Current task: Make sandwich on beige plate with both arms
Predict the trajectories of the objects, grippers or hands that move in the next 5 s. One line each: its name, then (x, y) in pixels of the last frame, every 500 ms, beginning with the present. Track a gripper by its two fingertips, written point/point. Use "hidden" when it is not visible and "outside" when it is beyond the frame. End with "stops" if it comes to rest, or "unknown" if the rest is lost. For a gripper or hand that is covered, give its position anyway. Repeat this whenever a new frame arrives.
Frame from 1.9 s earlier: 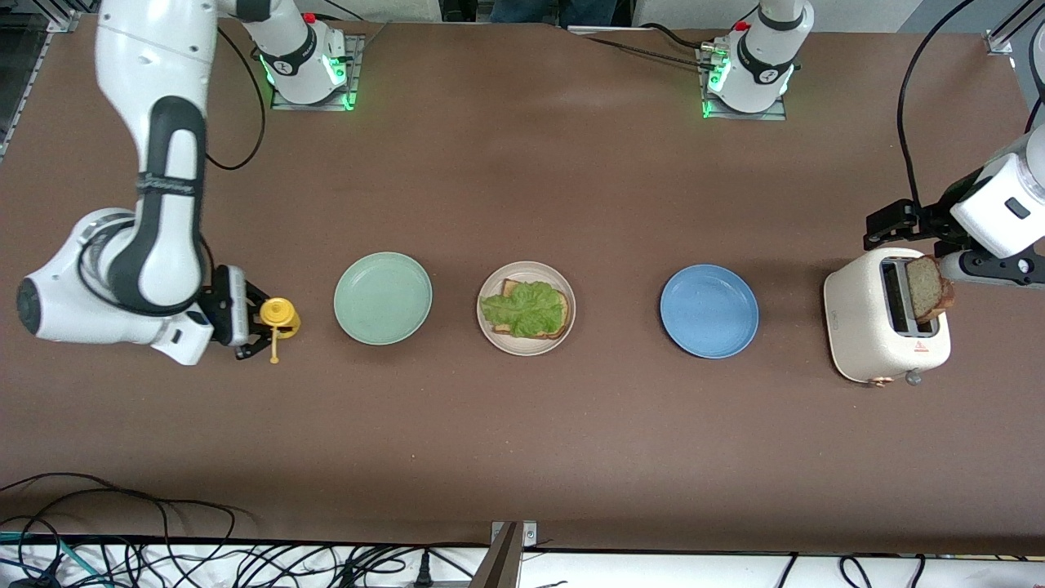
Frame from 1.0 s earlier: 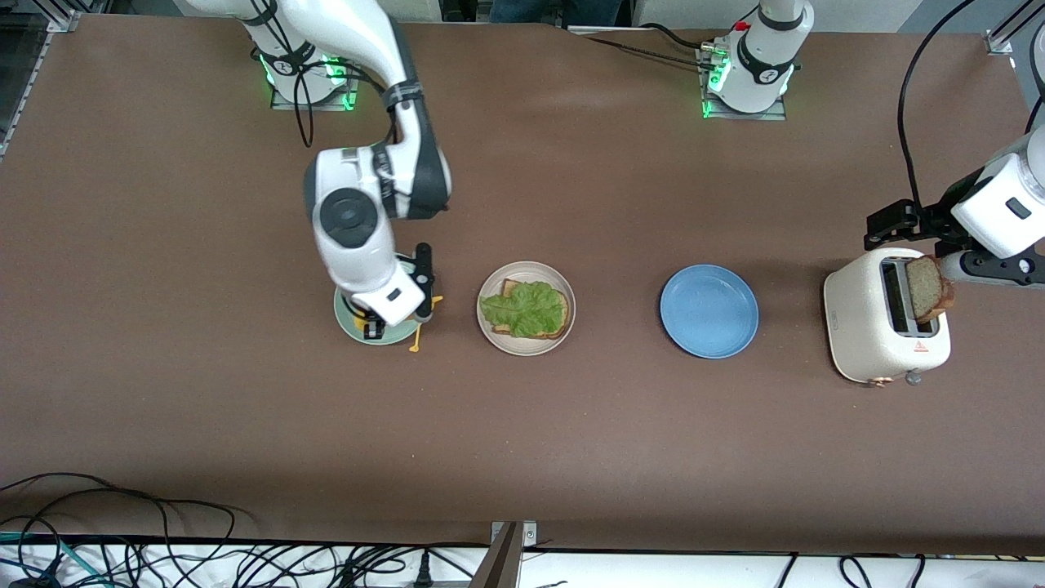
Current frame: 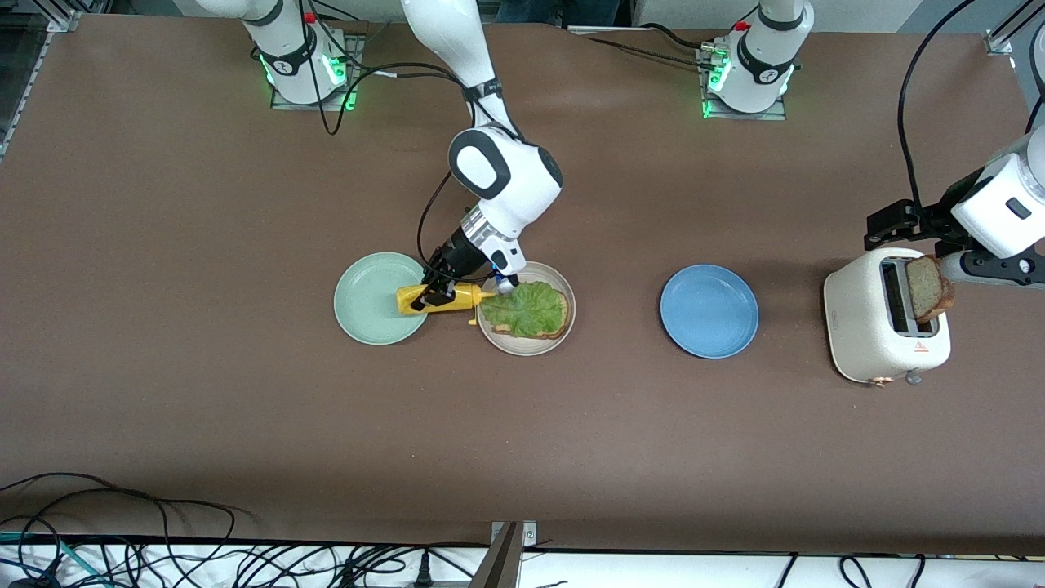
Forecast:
yellow mustard bottle: (439, 299) (442, 301) (436, 303) (357, 314) (280, 314) (226, 290) (242, 284) (235, 285) (228, 286) stops
robot's right gripper: (415, 307)/(415, 298) (418, 308)/(416, 301) (414, 311)/(412, 304) (348, 320)/(351, 309) (258, 312)/(262, 300) (231, 290)/(232, 278) (258, 286)/(257, 275) (252, 291)/(251, 281) (244, 293)/(243, 280) (240, 306)/(237, 268) (239, 309)/(237, 268)

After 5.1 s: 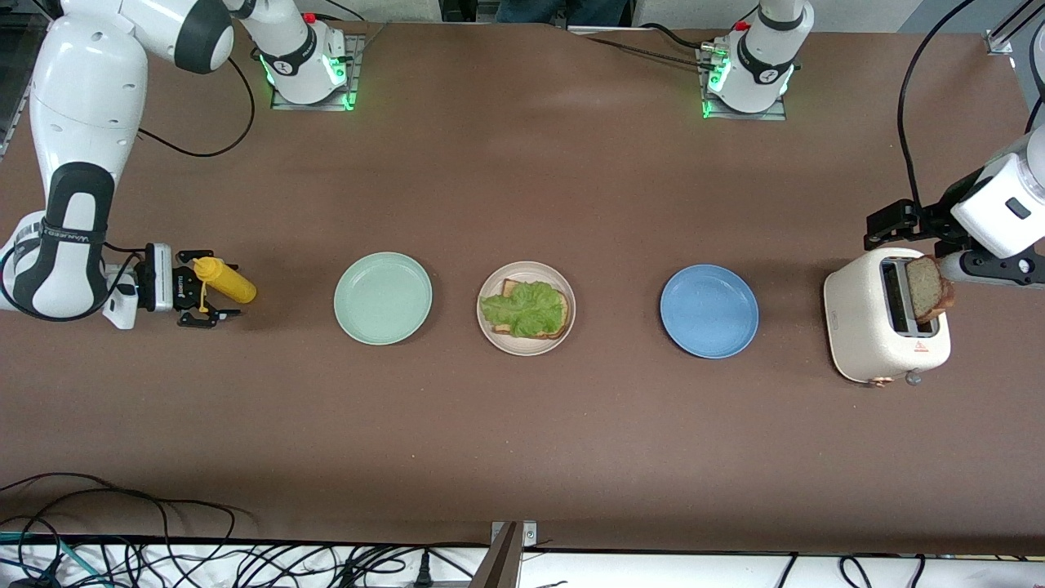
robot's right gripper: (239, 309)/(236, 268) (238, 313)/(236, 272) (185, 313)/(185, 268) (130, 314)/(134, 262) (152, 309)/(159, 254) (152, 304)/(164, 249) (156, 289)/(185, 235) (160, 280)/(208, 242) (143, 269)/(200, 259) (143, 248)/(199, 247) (127, 239)/(185, 239)

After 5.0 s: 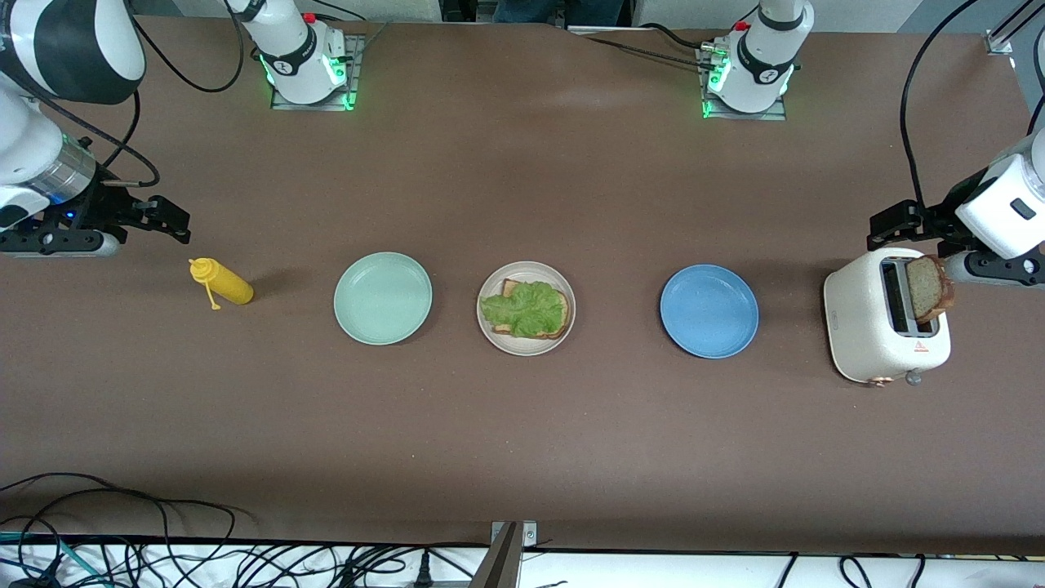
toasted bread slice: (924, 291) (924, 291) (924, 291) (924, 291) (924, 291) (929, 282) (883, 261) (746, 261) (618, 279) (525, 295) (523, 301)
robot's left gripper: (871, 243)/(937, 250) (895, 249)/(962, 253) (945, 283)/(1008, 285) (914, 285)/(967, 288) (912, 279)/(939, 280) (936, 271)/(943, 271) (909, 243)/(915, 245) (734, 227)/(738, 229) (603, 281)/(607, 283) (539, 287)/(541, 289) (542, 295)/(544, 297)
robot's right gripper: (126, 239)/(184, 239) (137, 244)/(195, 243) (132, 246)/(191, 245) (105, 245)/(168, 244) (114, 248)/(176, 246) stops

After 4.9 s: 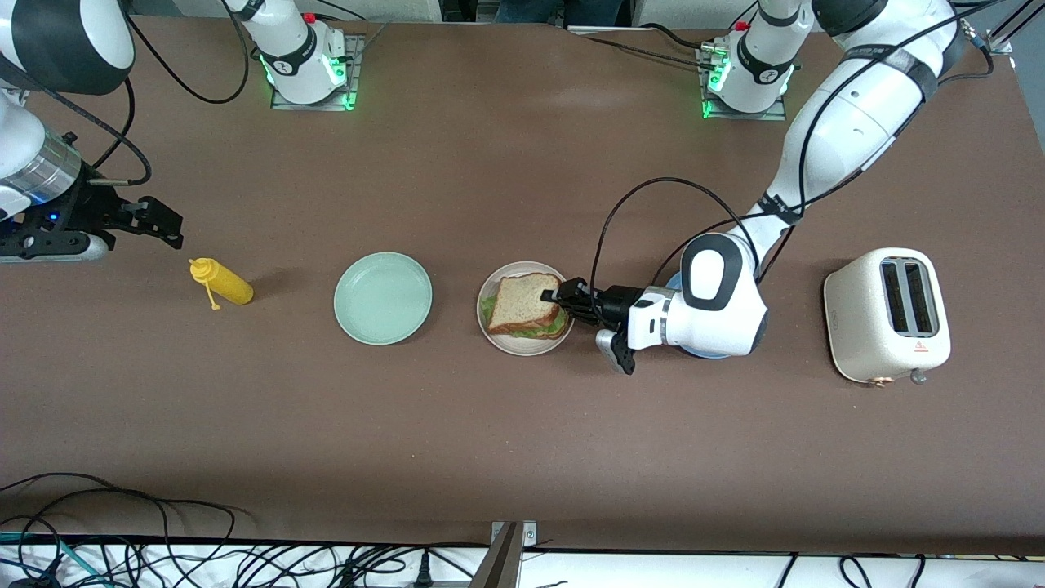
robot's left gripper: (543, 295)/(544, 297) (536, 288)/(537, 290) (540, 287)/(547, 302) (555, 284)/(571, 308) (578, 284)/(600, 308) (591, 280)/(620, 307) (631, 293)/(663, 322) (688, 278)/(734, 307) (790, 224)/(851, 241) (841, 173)/(912, 181) (864, 160)/(935, 164)

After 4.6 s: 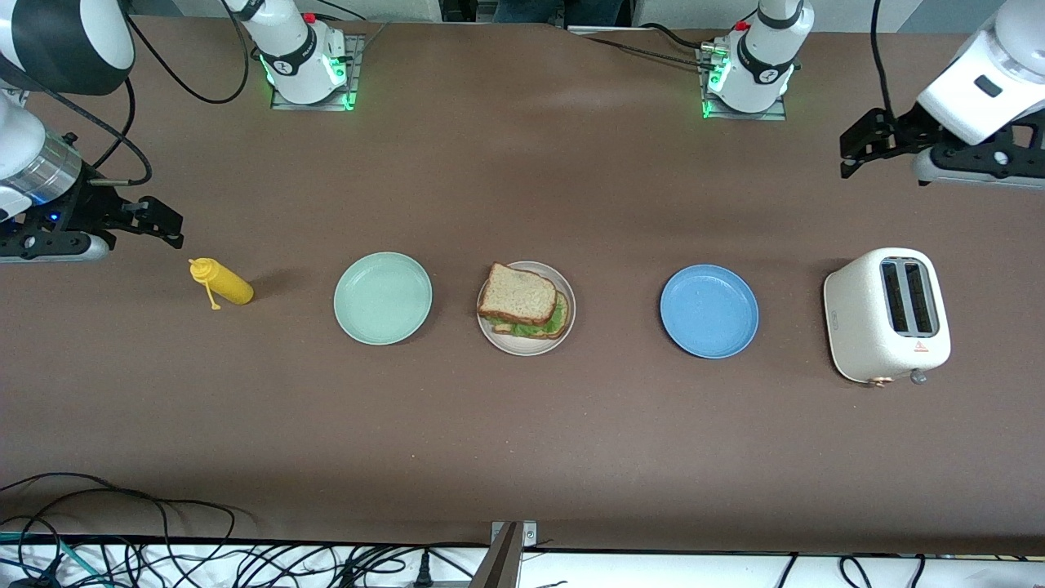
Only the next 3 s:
robot's left gripper: (847, 172)/(918, 179) (864, 154)/(935, 159) (861, 142)/(932, 147) (848, 154)/(916, 157) stops

